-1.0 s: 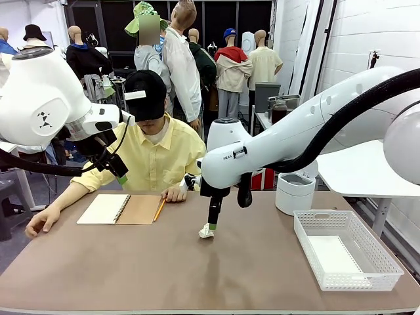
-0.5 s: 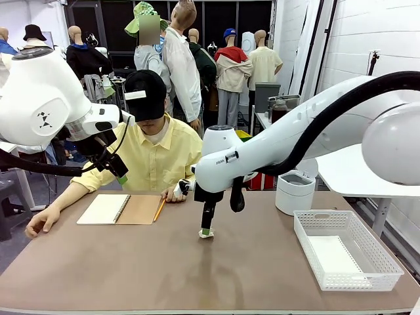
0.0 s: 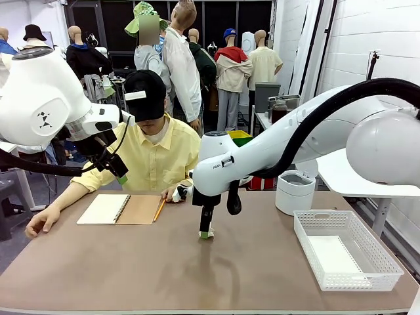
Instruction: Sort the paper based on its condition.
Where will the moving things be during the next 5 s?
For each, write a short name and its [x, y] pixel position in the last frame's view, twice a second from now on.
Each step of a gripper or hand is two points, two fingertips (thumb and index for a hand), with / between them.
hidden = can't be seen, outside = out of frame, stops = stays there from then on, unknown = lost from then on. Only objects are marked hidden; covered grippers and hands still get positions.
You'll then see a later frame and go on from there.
crumpled white paper: [207, 232] [207, 232] [207, 232] [208, 232] [208, 232] [209, 227] [224, 211] [248, 191] [269, 173] [276, 167] [285, 167]
hand on the left: [45, 231]/[35, 236] [45, 231]/[35, 236] [45, 231]/[35, 236] [45, 231]/[35, 236] [45, 231]/[35, 236] [45, 231]/[35, 236] [45, 231]/[35, 235] [44, 230]/[34, 235] [43, 228]/[34, 235] [37, 222]/[34, 233] [47, 206]/[21, 220]
robot's right gripper: [208, 222]/[204, 238] [208, 224]/[203, 239] [207, 226]/[202, 241] [208, 229]/[204, 241] [210, 231]/[207, 241] [210, 233]/[208, 236] [231, 203]/[231, 204] [268, 178]/[267, 179] [270, 177]/[269, 178] [273, 170]/[272, 170] [285, 171]/[284, 172]

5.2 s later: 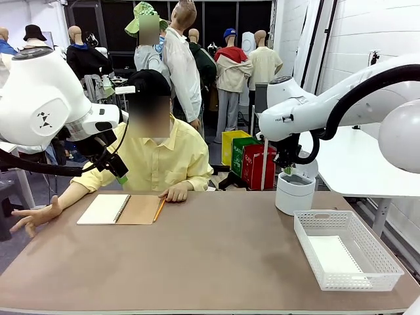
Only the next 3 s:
hand on the left: [54, 196]/[12, 213] [58, 203]/[19, 217] [43, 215]/[41, 221] [47, 213]/[46, 220] [50, 210]/[50, 218] [52, 212]/[51, 218] [54, 214]/[51, 219]
robot's right gripper: [289, 173]/[288, 174] [295, 169]/[294, 170] [295, 172]/[293, 173] [298, 171]/[293, 174] [302, 166]/[288, 174] stops

